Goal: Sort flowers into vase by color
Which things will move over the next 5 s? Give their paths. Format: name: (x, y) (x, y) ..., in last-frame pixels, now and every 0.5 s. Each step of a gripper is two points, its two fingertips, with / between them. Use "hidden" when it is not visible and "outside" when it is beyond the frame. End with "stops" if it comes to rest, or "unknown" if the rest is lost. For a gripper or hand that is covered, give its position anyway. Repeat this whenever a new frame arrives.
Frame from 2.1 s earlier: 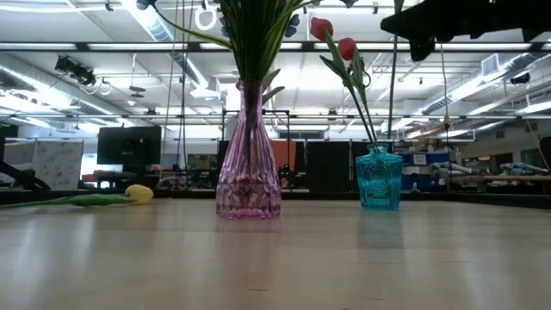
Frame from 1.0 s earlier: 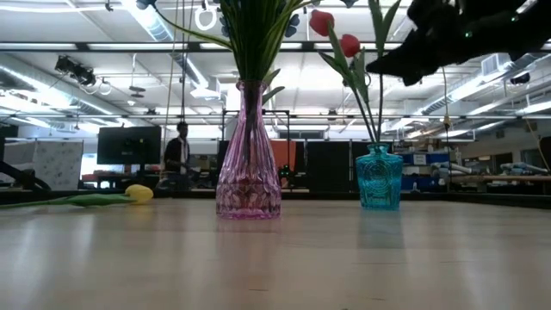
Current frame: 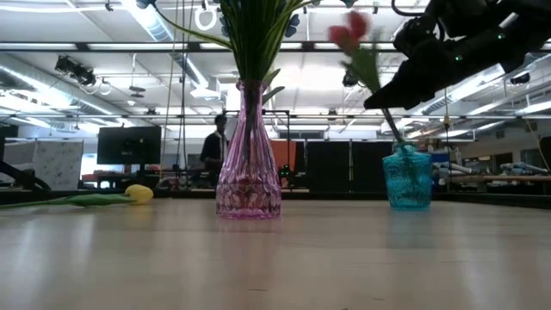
red tulip: (380, 91) (389, 85) stops
red tulip: (380, 96) (392, 99) stops
yellow tulip: (90, 199) (90, 199) (90, 199) (90, 199) (90, 199) (90, 199) (90, 199) (94, 197) (96, 196) (97, 196) (118, 159)
robot's left gripper: outside outside outside outside (48, 126)/(54, 129) (43, 176)/(49, 178) (41, 191)/(53, 193) (46, 208)/(57, 209) (43, 205)/(52, 206) (52, 208)/(52, 208) (87, 186)/(88, 186)
robot's right gripper: (364, 104)/(363, 106) (380, 97)/(379, 100) (396, 86)/(391, 94) (417, 42)/(404, 64) outside/(430, 3) outside outside outside outside outside/(442, 2) outside

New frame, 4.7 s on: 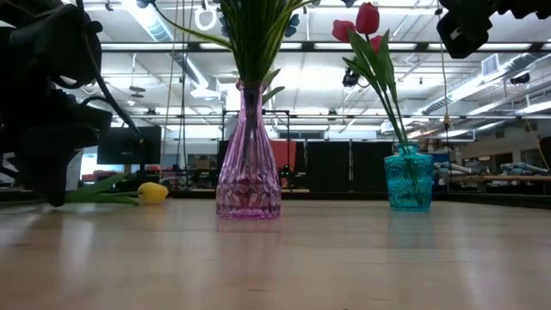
yellow tulip: (97, 195) (133, 135) (168, 74) (176, 30) (183, 22) (200, 33) (215, 42) (229, 49) (244, 57) (248, 77) (251, 87)
robot's left gripper: (56, 206)/(57, 206) (109, 169)/(110, 169) (160, 99)/(160, 99) (184, 26)/(184, 25) (187, 16)/(187, 16) (204, 34)/(204, 34) (223, 38)/(223, 37) (238, 51)/(238, 50) (243, 70)/(243, 69) (246, 99)/(246, 98) (245, 110)/(245, 109)
robot's right gripper: outside/(441, 1) outside outside/(394, 2) outside/(375, 10) outside/(355, 30) (348, 13)/(353, 42) stops

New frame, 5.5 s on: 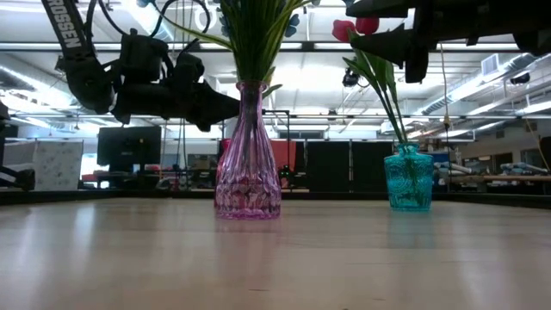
robot's left gripper: (246, 109)/(245, 105) (243, 116)/(243, 111) (226, 97)/(225, 92) (204, 74)/(202, 68) (189, 74)/(186, 66) (171, 66)/(167, 59) (159, 63)/(155, 55) (149, 63)/(141, 55) (155, 100)/(154, 94) (155, 104)/(156, 99) (155, 104)/(156, 99)
robot's right gripper: (347, 12)/(351, 41) (347, 12)/(351, 41) outside/(361, 22) (416, 6)/(409, 32) (431, 9)/(422, 33) (445, 18)/(437, 38) (451, 16)/(438, 36) (459, 17)/(442, 36) (442, 53)/(433, 67) stops

